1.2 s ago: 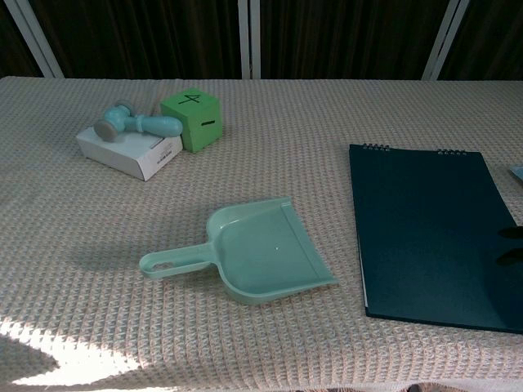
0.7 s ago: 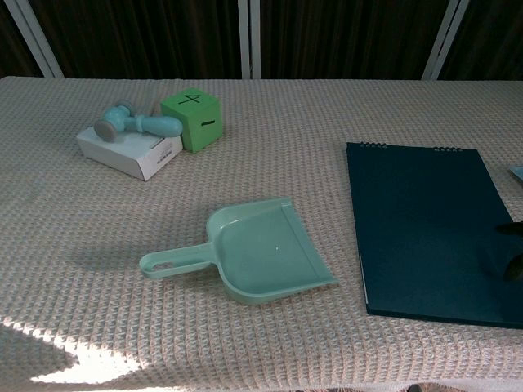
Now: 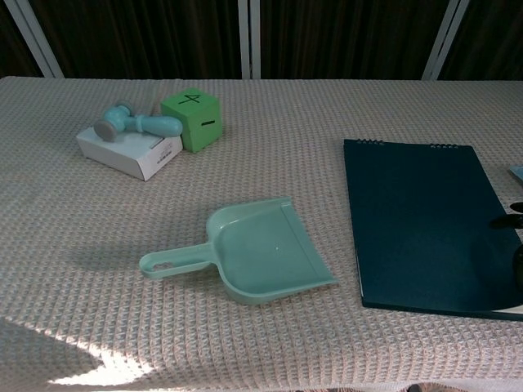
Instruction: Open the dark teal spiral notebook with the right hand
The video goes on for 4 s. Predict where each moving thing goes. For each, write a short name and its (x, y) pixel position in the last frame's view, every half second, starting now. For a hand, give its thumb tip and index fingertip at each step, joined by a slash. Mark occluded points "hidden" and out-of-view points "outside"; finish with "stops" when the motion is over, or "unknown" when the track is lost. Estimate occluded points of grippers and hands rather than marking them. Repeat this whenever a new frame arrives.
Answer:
dark teal spiral notebook: (431, 229) (430, 227) (433, 225) (435, 190) (432, 169) (433, 162) (430, 177) (419, 200) (419, 200)
right black robot hand: (520, 287)/(491, 225) (521, 246)/(507, 215) (515, 162)/(490, 141) (477, 88)/(467, 75) (463, 31)/(454, 20) (488, 8)/(482, 2) (507, 25)/(503, 12) outside outside

